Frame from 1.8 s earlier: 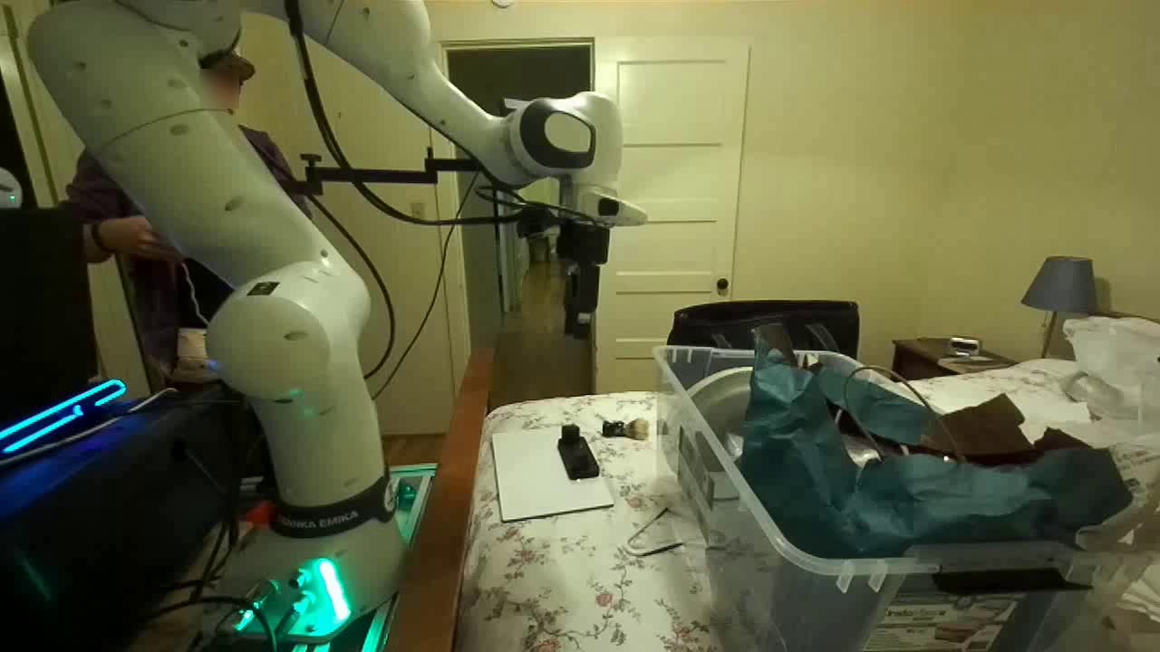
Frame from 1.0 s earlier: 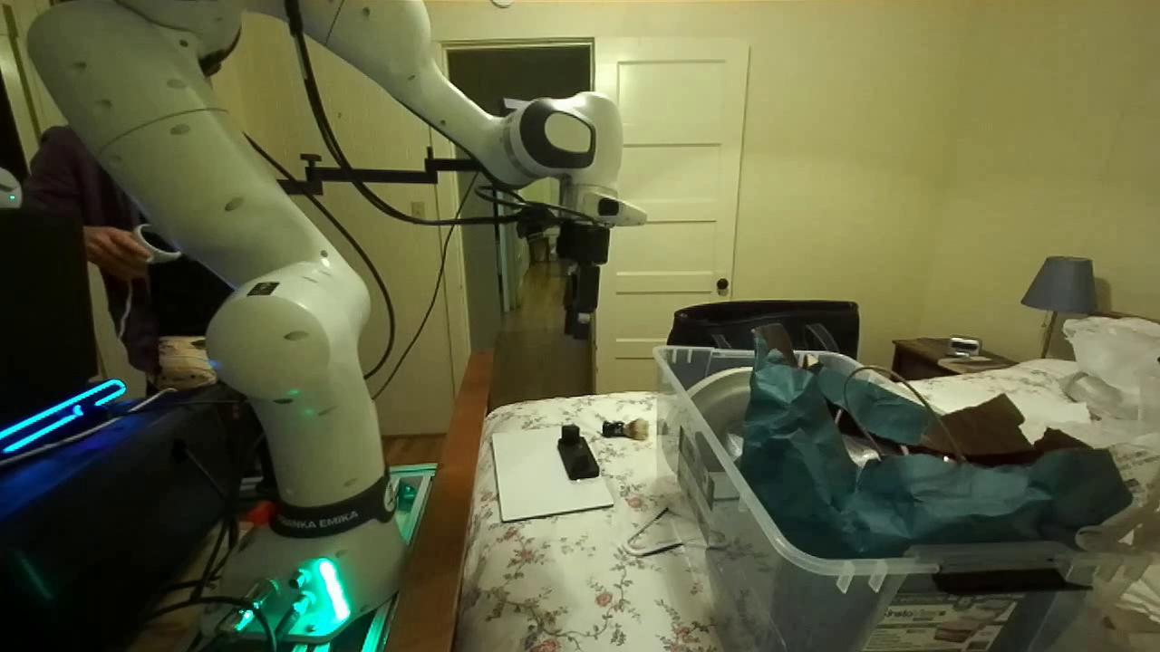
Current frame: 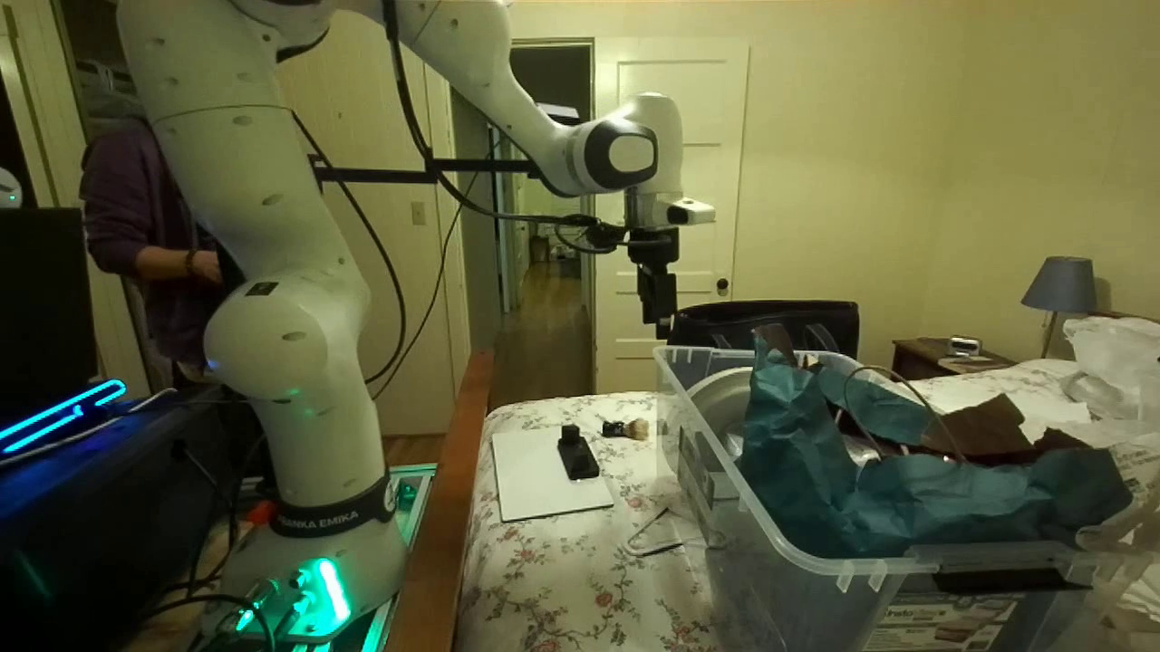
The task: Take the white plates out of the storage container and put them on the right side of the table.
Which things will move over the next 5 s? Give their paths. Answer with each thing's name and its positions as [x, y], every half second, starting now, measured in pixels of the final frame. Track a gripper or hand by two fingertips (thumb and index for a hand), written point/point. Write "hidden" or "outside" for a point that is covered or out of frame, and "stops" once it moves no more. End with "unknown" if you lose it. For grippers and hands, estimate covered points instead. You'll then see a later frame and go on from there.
stack of white plates: [759, 442] [759, 442] [759, 441] [757, 438] [755, 434] [758, 399] [763, 341] [790, 327] [823, 363] [854, 419] [874, 457]
teal paper bag: [915, 471] [915, 471] [915, 471] [915, 471] [915, 471] [915, 471] [915, 471] [915, 471] [920, 476] [926, 484] [931, 490]
human hand: [232, 263]/[241, 279] [238, 272]/[247, 290] [241, 278]/[250, 296] [224, 254]/[234, 272] [207, 231]/[219, 248] [167, 207]/[181, 227] [196, 233]/[210, 251] [182, 234]/[197, 253] [150, 248]/[166, 270] [126, 279]/[143, 304] [171, 282]/[185, 303]
gripper: [664, 338]/[651, 323] [700, 353]/[687, 336] [723, 371]/[714, 359] [732, 376]/[724, 365] [740, 381]/[737, 377] [743, 336]/[741, 333] [745, 257]/[745, 256] [758, 271]/[758, 269] [801, 223]/[804, 220] [777, 275]/[785, 270] [733, 368]/[744, 363]

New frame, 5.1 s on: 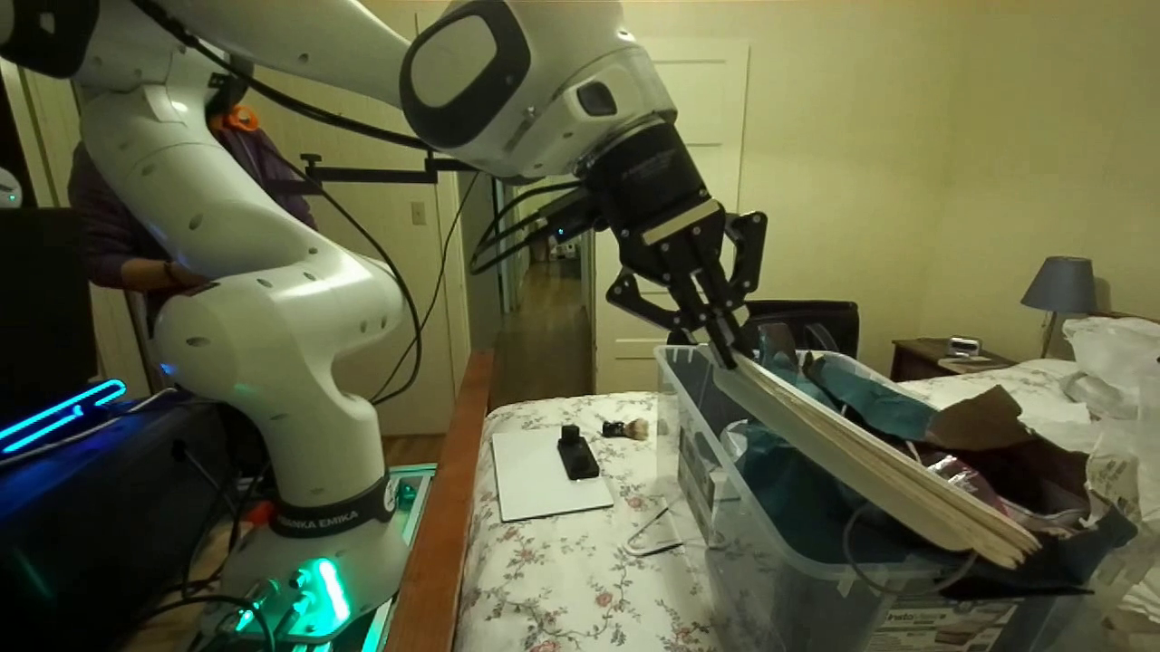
stack of white plates: [875, 460] [852, 527] [851, 598] [859, 642] [896, 649] [942, 650] hidden hidden hidden hidden hidden
teal paper bag: [932, 491] [932, 483] [928, 474] stops
human hand: [210, 272]/[223, 290] [180, 289]/[190, 309] [167, 298]/[175, 318] [174, 294]/[183, 314] [171, 292]/[181, 314] [156, 309]/[162, 333] [154, 331]/[158, 355] [147, 326]/[154, 350] outside outside outside
gripper: [734, 366]/[745, 360] [750, 373]/[765, 367] [727, 565]/[746, 563] outside outside outside outside outside outside outside outside

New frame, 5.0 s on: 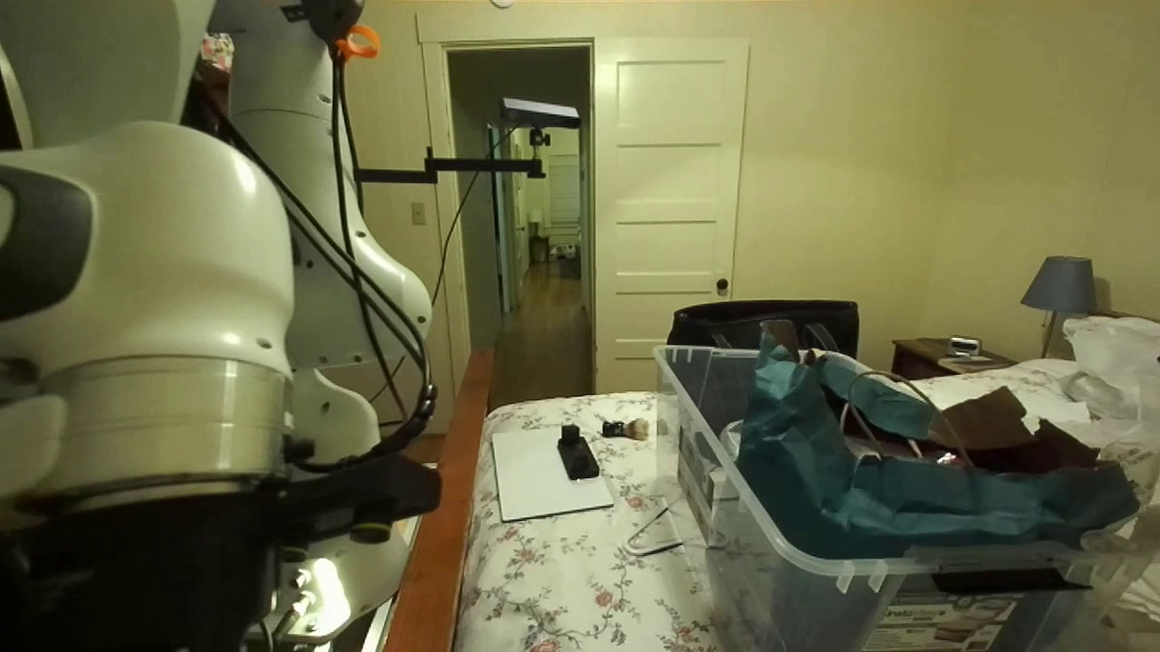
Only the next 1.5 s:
gripper: outside outside outside/[256, 643] [73, 630]/[288, 581]

